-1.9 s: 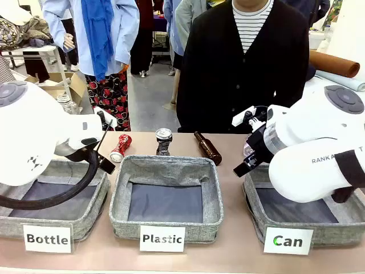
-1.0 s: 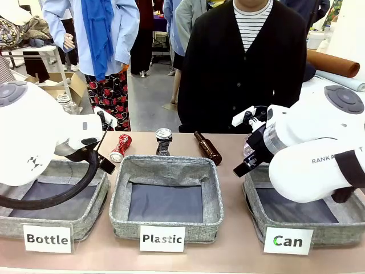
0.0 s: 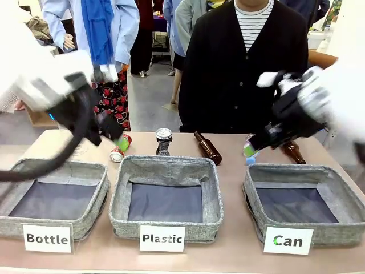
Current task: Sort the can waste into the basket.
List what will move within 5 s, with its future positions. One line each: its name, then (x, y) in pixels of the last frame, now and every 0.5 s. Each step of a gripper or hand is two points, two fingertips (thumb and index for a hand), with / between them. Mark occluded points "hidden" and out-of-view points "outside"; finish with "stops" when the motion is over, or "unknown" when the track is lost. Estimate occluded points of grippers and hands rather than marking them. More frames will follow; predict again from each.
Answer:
brown glass bottle: (290, 147) (290, 147) (287, 136) (284, 126) (259, 106) (220, 79) (171, 118) (122, 158) (73, 197) (71, 198) (70, 199)
hand on the left: outside outside outside (213, 110)/(212, 117) (215, 99)/(218, 107) (218, 82)/(228, 91) (176, 120)/(170, 126) (134, 158)/(112, 161) (91, 196)/(55, 195) (87, 158)/(76, 158) (168, 103)/(165, 109)
hand on the right: outside outside outside (269, 122)/(293, 127) (253, 104)/(269, 110) (226, 75)/(228, 82) outside outside outside outside outside
robot's left gripper: (123, 144)/(100, 140) (2, 98)/(11, 125) outside outside (63, 138)/(50, 151) (112, 125)/(91, 134) (88, 98)/(70, 109) outside outside outside outside
robot's right gripper: (273, 147)/(250, 151) outside outside outside stops

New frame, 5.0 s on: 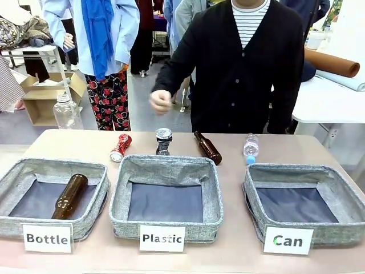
large clear plastic bottle: (70, 124) (70, 124) (70, 124) (70, 124) (71, 125) (91, 89) (113, 100) (137, 141) (161, 183) (169, 199) (167, 200)
hand on the left: (168, 103)/(165, 109) outside outside (72, 105)/(59, 100) (67, 108)/(53, 111) (94, 75)/(76, 71) (112, 80)/(92, 76) (123, 111)/(103, 111) (135, 141)/(114, 146) (160, 128)/(146, 135) (194, 86)/(192, 93)
robot's left gripper: outside (101, 126)/(75, 129) (99, 124)/(73, 127) (130, 120)/(108, 124) outside outside outside outside outside outside (55, 109)/(41, 122)

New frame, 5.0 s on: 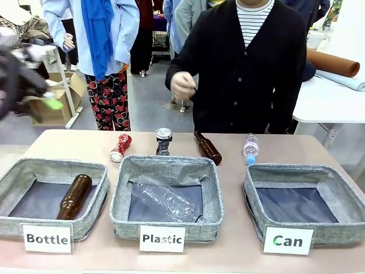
small plastic bottle with blue cap: (251, 148) (251, 148) (251, 148) (250, 148) (248, 143) (249, 120) (223, 137) (200, 174) (204, 197) stops
crushed red can: (121, 148) (121, 148) (121, 148) (121, 148) (118, 146) (111, 135) (71, 118) (47, 135) (59, 149) (96, 135) (234, 114)
hand on the left: (194, 86)/(192, 93) (190, 132)/(186, 134) outside outside outside outside outside outside outside outside outside
hand on the right: outside outside outside (245, 121)/(250, 127) (239, 140)/(253, 146) (237, 120)/(255, 128) (214, 132)/(230, 147) (190, 159)/(211, 181) (202, 148)/(219, 153) (232, 118)/(229, 126) outside
robot's left gripper: (55, 109)/(41, 122) (117, 126)/(97, 130) (129, 143)/(108, 143) (131, 149)/(111, 148) (125, 153)/(112, 151) (120, 148)/(114, 147) (83, 113)/(77, 113) (28, 152)/(31, 148) (51, 160)/(57, 156) (97, 140)/(99, 135) (240, 118)/(240, 110)

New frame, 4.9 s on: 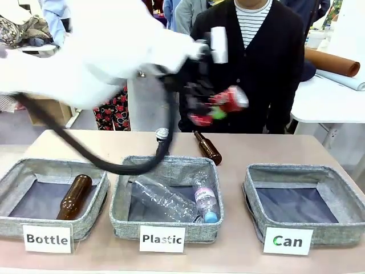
crushed red can: (219, 106) (296, 143) (309, 161) (302, 181) (297, 199) stops
brown glass bottle: (209, 149) (209, 149) (209, 149) (209, 149) (208, 136) (178, 123) (106, 137) (41, 172) (42, 195) stops
hand on the left: outside outside outside (216, 137)/(206, 142) (214, 132)/(201, 143) (188, 121)/(171, 130) (119, 140)/(92, 140) (57, 178)/(24, 170) (54, 188)/(34, 188) (90, 122)/(82, 125) (146, 128)/(140, 130)
robot's left gripper: (214, 116)/(214, 109) (309, 151)/(308, 144) (313, 171)/(313, 164) (315, 169)/(315, 155) (313, 172)/(313, 152) (291, 156)/(295, 137) (290, 163)/(296, 140) (288, 172)/(294, 149) (280, 167)/(286, 146) (272, 168)/(277, 148) (233, 144)/(238, 127)

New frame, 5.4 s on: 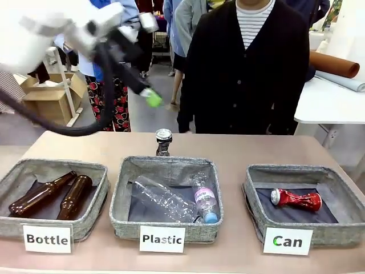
robot's left gripper: (158, 105)/(160, 101) (33, 126)/(49, 140) outside outside outside (86, 108)/(97, 115) (103, 117)/(112, 116) (110, 125)/(119, 116) (128, 148)/(136, 131) (150, 149)/(153, 136) (154, 151)/(156, 137)
robot's right gripper: outside (279, 178)/(286, 153) (292, 143)/(289, 120) (279, 148)/(277, 124) stops

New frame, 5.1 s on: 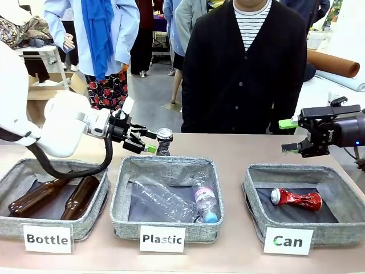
crushed black and silver can: (164, 144) (165, 144) (164, 144) (164, 144) (165, 144) (160, 137) (129, 97) (91, 81) (67, 91) (134, 107) (217, 131)
robot's left gripper: (155, 151)/(157, 137) (159, 154)/(160, 140) (160, 151)/(160, 138) (162, 150)/(161, 137) (171, 147)/(171, 146) (170, 144)/(170, 142) (154, 108)/(154, 104) (80, 72)/(84, 70) (69, 80)/(74, 78) (126, 102)/(129, 97) (277, 144)/(275, 132)
robot's right gripper: (281, 148)/(279, 125) (281, 148)/(279, 125) (281, 148)/(279, 125) (281, 148)/(279, 125) (281, 148)/(279, 125) (281, 148)/(279, 125) (281, 148)/(279, 125) (281, 148)/(279, 125) (281, 148)/(279, 125) (311, 152)/(303, 129) outside

